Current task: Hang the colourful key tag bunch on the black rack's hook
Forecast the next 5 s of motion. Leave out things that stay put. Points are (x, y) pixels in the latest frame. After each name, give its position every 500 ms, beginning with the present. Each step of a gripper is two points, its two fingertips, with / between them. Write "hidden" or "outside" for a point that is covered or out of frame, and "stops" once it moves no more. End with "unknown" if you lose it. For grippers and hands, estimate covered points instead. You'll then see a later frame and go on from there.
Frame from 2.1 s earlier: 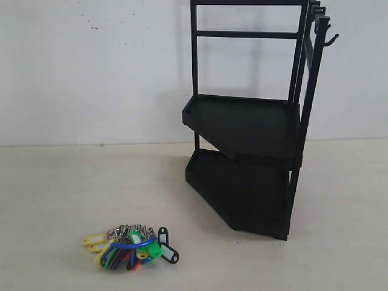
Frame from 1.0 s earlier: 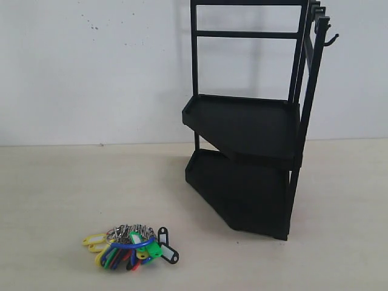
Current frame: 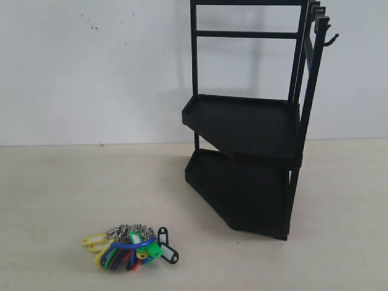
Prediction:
colourful key tag bunch: (130, 247) (130, 247) (130, 247) (130, 247) (130, 247) (130, 247) (139, 223) (180, 144) (252, 82) (255, 81) (245, 91)
black robot gripper: outside (292, 195)/(291, 143) (191, 261)/(192, 201) (132, 272)/(139, 240) (116, 290)/(125, 257) (110, 290)/(118, 261) (98, 244)/(118, 220) (136, 126)/(132, 108) (233, 18)/(181, 4) (251, 21)/(201, 12) (246, 18)/(206, 6)

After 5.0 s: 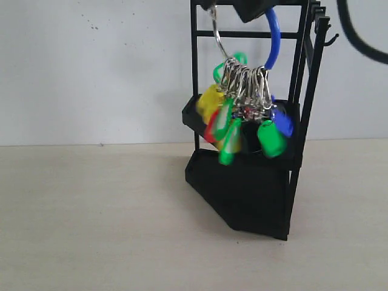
colourful key tag bunch: (245, 91) (257, 91) (315, 107) (374, 123) (377, 115) (365, 116) (347, 109) (327, 101) (310, 106) stops
black robot gripper: (246, 18)/(206, 6) (264, 17)/(221, 6) (312, 58)/(286, 46) (360, 100)/(352, 85) (365, 89)/(361, 75) (359, 91)/(358, 82) (333, 81)/(336, 76) (302, 69)/(308, 65) (315, 49)/(339, 64) outside (376, 211)/(387, 207)

